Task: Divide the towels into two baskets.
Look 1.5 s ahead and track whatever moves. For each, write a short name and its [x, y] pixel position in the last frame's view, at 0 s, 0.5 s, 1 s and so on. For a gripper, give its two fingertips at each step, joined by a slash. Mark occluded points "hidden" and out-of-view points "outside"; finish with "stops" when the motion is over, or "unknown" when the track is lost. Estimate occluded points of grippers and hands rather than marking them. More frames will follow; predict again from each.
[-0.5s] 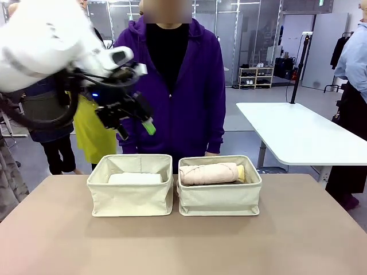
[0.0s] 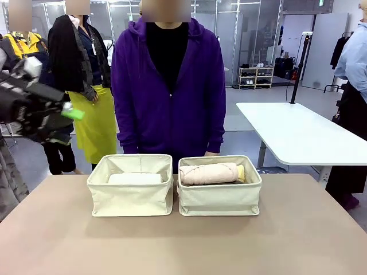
robot's left gripper: [81, 119]/[71, 140] outside outside outside

